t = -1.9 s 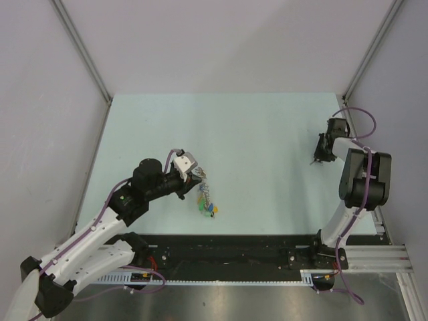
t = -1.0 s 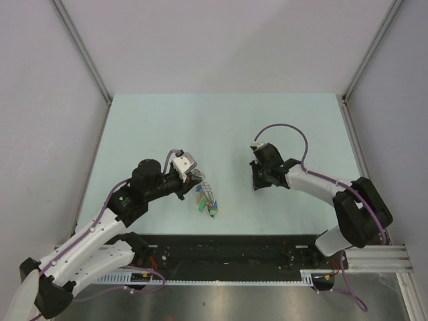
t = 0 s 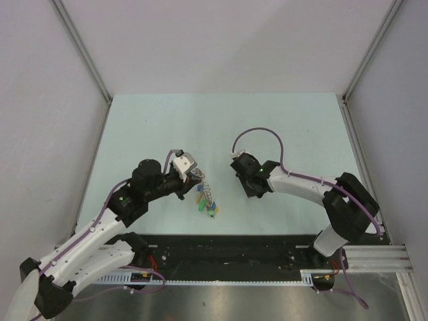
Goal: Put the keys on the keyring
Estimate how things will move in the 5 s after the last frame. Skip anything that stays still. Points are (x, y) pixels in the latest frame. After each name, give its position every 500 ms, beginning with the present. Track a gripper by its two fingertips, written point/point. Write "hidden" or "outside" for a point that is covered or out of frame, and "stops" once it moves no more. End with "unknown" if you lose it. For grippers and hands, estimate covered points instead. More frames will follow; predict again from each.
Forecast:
robot's left gripper: (201, 179)/(201, 179) (201, 179)/(201, 179) (201, 179)/(201, 179) (204, 183)/(204, 183) (209, 185)/(209, 185) (206, 181)/(206, 181) (205, 180)/(205, 180) stops
robot's right gripper: (251, 192)/(255, 190) (255, 196)/(258, 194) (256, 194)/(256, 194) (242, 177)/(242, 177) (252, 184)/(252, 184) (249, 187)/(249, 187) (252, 194)/(256, 193) (248, 189)/(252, 188) (252, 192)/(252, 192) (247, 176)/(247, 176) (239, 178)/(239, 178)

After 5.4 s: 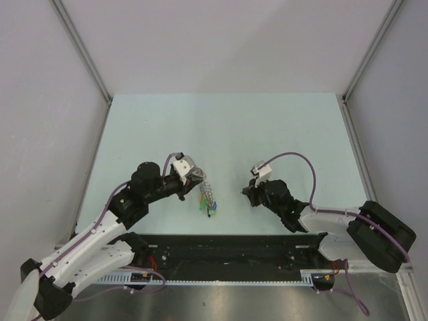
key with black tag: (245, 193) (249, 197) (252, 199) (252, 199) (252, 199) hidden hidden (252, 199) hidden (252, 199) hidden
robot's left gripper: (202, 179)/(202, 179) (202, 179)/(202, 179) (202, 179)/(202, 179) (206, 179)/(206, 179) (210, 178)/(210, 178) (208, 177)/(208, 177) (208, 177)/(208, 177) (208, 178)/(208, 178) (205, 173)/(207, 176) (197, 168)/(205, 178) (198, 168)/(206, 178)
robot's right gripper: (244, 188)/(244, 188) (253, 197)/(254, 196) (253, 202)/(259, 200) (230, 184)/(237, 178) (211, 173)/(219, 165) (209, 173)/(215, 167) (208, 173)/(214, 167) (208, 174)/(213, 168) (210, 171)/(210, 171) stops

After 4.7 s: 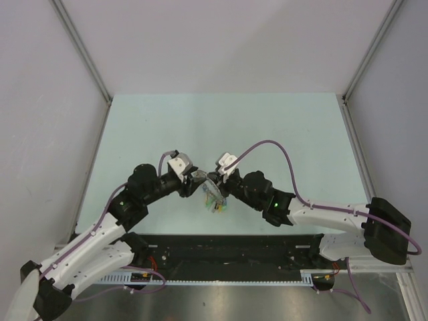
large metal keyring with coloured tags: (212, 190) (211, 191) (202, 189) (211, 188) (214, 190) (214, 192) (212, 193) (213, 191) (209, 191) stops
robot's left gripper: (198, 168)/(206, 178) (196, 168)/(203, 173) (190, 162)/(195, 165) (198, 171)/(204, 179) (204, 174)/(208, 181) (208, 178)/(210, 181) (210, 180)/(210, 180) (209, 179)/(209, 179) (206, 177)/(206, 177) stops
robot's right gripper: (209, 173)/(209, 173) (207, 174)/(207, 174) (208, 174)/(208, 174) (212, 174)/(212, 174) (213, 174)/(213, 174) (211, 178)/(211, 178) (212, 179)/(212, 179) (214, 177)/(220, 168) (243, 173)/(255, 167) (253, 191)/(262, 188) (253, 204)/(261, 201)

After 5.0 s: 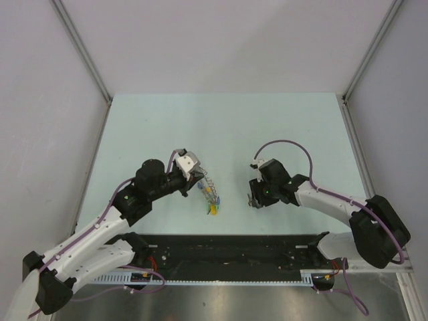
large metal keyring with coloured tags: (208, 190) (208, 190) (208, 190) (208, 190) (208, 190) (208, 189) (217, 193) (220, 190) (219, 196) (218, 194) (220, 198)
key with black tag: (252, 199) (252, 199) (252, 200) (252, 201) (252, 201) (255, 200) (250, 192) (240, 185) (230, 185) (226, 189) (225, 190)
robot's left gripper: (203, 175)/(203, 175) (203, 175)/(203, 175) (203, 175)/(203, 175) (203, 175)/(203, 175) (203, 175)/(203, 175) (203, 175)/(203, 175) (214, 182)/(214, 182) (220, 178)/(220, 178) (218, 183)/(218, 183) (217, 186)/(217, 186) (217, 186)/(217, 186)
robot's right gripper: (253, 204)/(261, 201) (253, 204)/(258, 202) (253, 205)/(257, 204) (254, 205)/(256, 204) (255, 205)/(257, 205) (256, 204)/(256, 204) (251, 189)/(251, 189) (240, 181)/(240, 181) (229, 183)/(229, 183) (226, 186)/(226, 186) (225, 186)/(225, 186)

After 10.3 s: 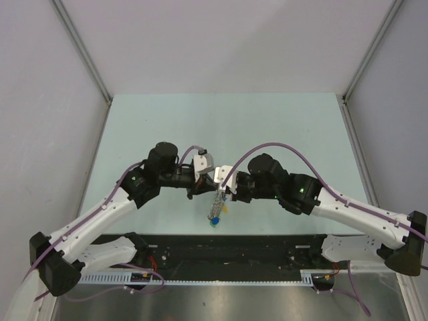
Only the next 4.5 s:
robot's left gripper: (219, 188)/(219, 188) (218, 187)/(218, 187) (216, 182)/(216, 182) (212, 177)/(212, 177) (202, 170)/(205, 173) (207, 172)/(212, 186) (217, 189)/(217, 197) (219, 194)/(219, 198) (219, 196)/(219, 196) (216, 182)/(216, 182)

